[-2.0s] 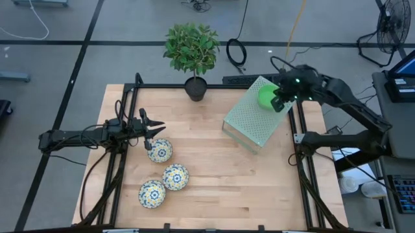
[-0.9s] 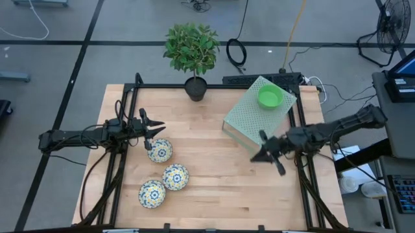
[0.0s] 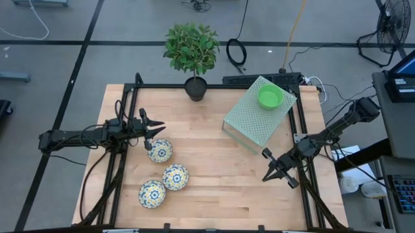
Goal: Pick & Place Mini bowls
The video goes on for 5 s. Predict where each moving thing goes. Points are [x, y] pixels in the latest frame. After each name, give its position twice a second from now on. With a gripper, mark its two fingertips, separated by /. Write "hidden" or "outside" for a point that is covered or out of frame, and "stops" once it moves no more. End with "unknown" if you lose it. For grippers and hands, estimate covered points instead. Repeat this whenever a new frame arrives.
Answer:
yellow patterned mini bowl: [160, 150] [160, 150] [160, 150] [160, 150] [160, 150] [159, 150] [161, 151] [171, 142] [189, 125] [202, 116] [210, 126]
robot's left gripper: [165, 123]/[166, 127] [164, 122]/[165, 126] [167, 132]/[166, 135] [154, 139]/[156, 141] [146, 145]/[152, 150] [146, 146]/[151, 150] [154, 145]/[154, 145] [164, 134]/[164, 134] [185, 114]/[185, 114] [193, 112]/[193, 112] [201, 122]/[201, 122]
robot's right gripper: [263, 181]/[263, 181] [263, 180]/[263, 180] [260, 176]/[260, 176] [258, 172]/[258, 172] [258, 172]/[258, 172] [258, 172]/[258, 172] [258, 172]/[258, 172] [257, 172]/[257, 172] [251, 159]/[251, 159] [233, 151]/[236, 140] [217, 138]/[224, 126]

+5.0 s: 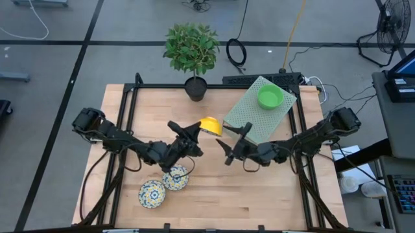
yellow patterned mini bowl: [210, 126] [210, 122] [212, 119] [224, 105] [247, 111] [249, 114] [250, 117] stops
robot's left gripper: [201, 122]/[201, 122] [202, 121]/[202, 121] [204, 124]/[207, 127] [201, 126]/[206, 131] [204, 130]/[207, 135] [205, 128]/[207, 133] [205, 128]/[207, 133] [205, 128]/[207, 133] [205, 128]/[207, 133] [205, 128]/[207, 133] [194, 125]/[198, 129]
robot's right gripper: [217, 138]/[224, 126] [218, 125]/[222, 119] [220, 114]/[220, 114] [233, 95]/[233, 95] [250, 100]/[250, 100] [258, 110]/[258, 110] [258, 112]/[258, 112] [256, 112]/[257, 109] [257, 108]/[260, 104] [248, 106]/[250, 101] [235, 143]/[232, 136]

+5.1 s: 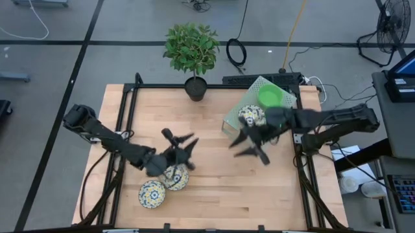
yellow patterned mini bowl: [175, 177] [175, 177] [175, 177] [175, 177] [172, 174] [167, 164] stops
robot's left gripper: [195, 133]/[198, 137] [171, 155]/[174, 159] [163, 166]/[168, 173] [165, 169]/[169, 176] [164, 164]/[169, 170] [166, 149]/[172, 155] [155, 156]/[162, 162] [153, 157]/[160, 162] [155, 154]/[161, 160] stops
robot's right gripper: [234, 154]/[230, 147] [236, 178]/[232, 170] [239, 183]/[234, 176] stops

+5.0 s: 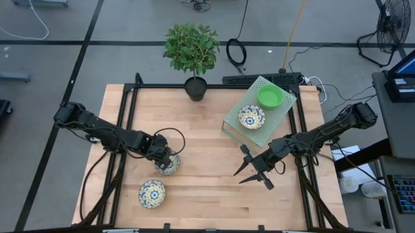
yellow patterned mini bowl: [167, 162] [167, 162] [167, 162] [167, 162] [169, 161] [181, 156] [198, 148] [211, 141] [213, 136] [215, 131] [216, 128]
robot's left gripper: [156, 154]/[163, 159] [156, 154]/[163, 159] [155, 153]/[161, 158] [155, 154]/[160, 158] [159, 156]/[159, 156] [172, 146]/[172, 146] [197, 138]/[197, 138] [202, 133]/[202, 133] [208, 129]/[208, 129] stops
robot's right gripper: [239, 183]/[234, 176] [239, 183]/[234, 176] [239, 183]/[234, 176] [239, 183]/[234, 176] [239, 183]/[234, 176] [239, 183]/[234, 176] [239, 183]/[235, 176] [229, 175]/[227, 168] [227, 152]/[233, 139] [223, 137]/[231, 125] [225, 131]/[229, 125]

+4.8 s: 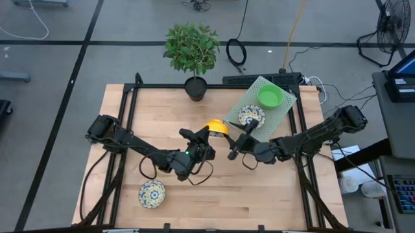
yellow patterned mini bowl: [216, 128] [217, 129] [216, 133] [217, 138] [223, 131] [240, 99] [245, 105] [250, 111] [254, 115] stops
robot's left gripper: [209, 126]/[209, 126] [210, 127]/[211, 127] [211, 130]/[212, 131] [220, 148]/[222, 156] [217, 147]/[218, 155] [217, 151]/[218, 159] [215, 145]/[216, 153] stops
robot's right gripper: [224, 131]/[230, 122] [226, 129]/[226, 128] [225, 130]/[225, 130] [223, 135]/[223, 135] [227, 121]/[227, 121] [249, 86]/[249, 86] [261, 96]/[261, 96] [261, 100]/[261, 100] [260, 107]/[260, 107] stops

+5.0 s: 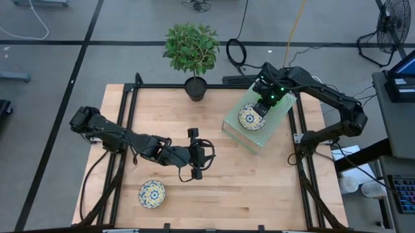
robot's left gripper: [215, 145]/[216, 153] [215, 145]/[216, 153] [215, 145]/[216, 154] [215, 145]/[216, 154] [215, 146]/[215, 154] [215, 146]/[215, 154] [215, 146]/[215, 154] [203, 159]/[203, 167] [158, 175]/[160, 181] [148, 180]/[151, 186] [150, 179]/[154, 185]
robot's right gripper: [260, 110]/[260, 110] [258, 110]/[259, 108] [256, 109]/[258, 107] [253, 106]/[255, 103] [250, 102]/[252, 99] [241, 125]/[241, 121] [241, 155]/[239, 151] [243, 185]/[239, 181] [244, 188]/[241, 184] stops

